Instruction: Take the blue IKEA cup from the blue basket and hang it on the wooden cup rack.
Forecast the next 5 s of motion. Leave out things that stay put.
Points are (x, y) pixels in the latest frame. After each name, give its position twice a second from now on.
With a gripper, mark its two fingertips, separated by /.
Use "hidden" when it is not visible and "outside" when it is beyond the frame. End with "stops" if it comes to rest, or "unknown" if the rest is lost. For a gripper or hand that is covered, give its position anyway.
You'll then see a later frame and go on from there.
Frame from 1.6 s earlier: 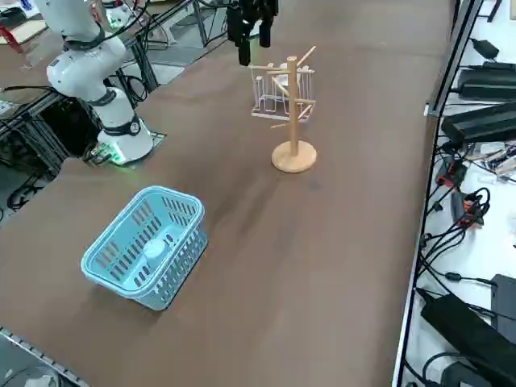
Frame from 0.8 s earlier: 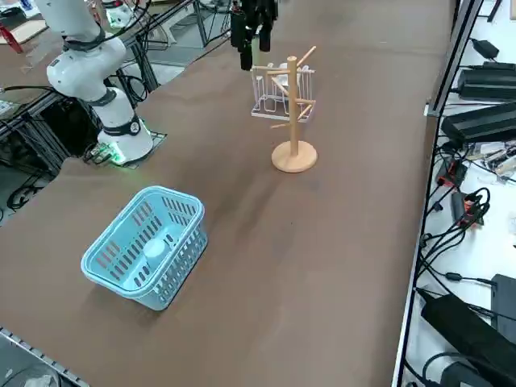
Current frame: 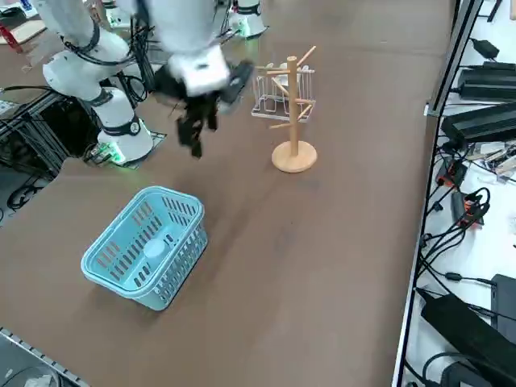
light blue cup: (157, 256) (157, 256) (157, 256) (157, 256) (157, 256) (157, 256) (158, 256) (159, 256) (159, 256) (159, 241) (158, 222)
gripper: (198, 155)/(215, 129) (165, 212)/(182, 184) (155, 244)/(172, 216) (149, 264)/(164, 235) (152, 264)/(166, 235) (151, 266)/(164, 237) (151, 266)/(164, 238) (152, 265)/(164, 241) (153, 265)/(164, 241) (154, 265)/(166, 241) (147, 237)/(158, 211)

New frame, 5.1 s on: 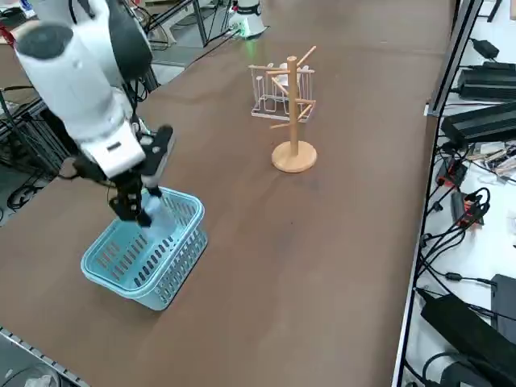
light blue cup: (157, 218) (181, 166) (214, 113) (244, 72) (261, 70) (279, 68) (285, 72) (284, 74) (278, 73) stops
gripper: (147, 225)/(158, 198) (173, 172)/(177, 144) (217, 117)/(211, 88) (245, 76)/(234, 47) (272, 71)/(258, 43) (285, 75)/(271, 47) (292, 81)/(278, 54) (289, 85)/(275, 58) (282, 81)/(268, 54) stops

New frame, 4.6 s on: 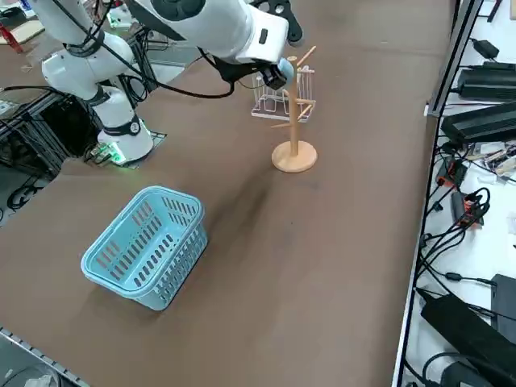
light blue cup: (279, 72) (274, 71) (270, 71) (270, 71) (275, 70) (279, 69) (281, 71) (279, 76) (278, 81) stops
gripper: (283, 80)/(268, 53) (282, 80)/(267, 53) (273, 76)/(259, 49) (269, 84)/(256, 56) (272, 82)/(260, 55) (280, 79)/(267, 53) (289, 76)/(276, 50) (291, 78)/(278, 51) (293, 79)/(277, 47) (288, 72)/(276, 40) (262, 74)/(260, 46)

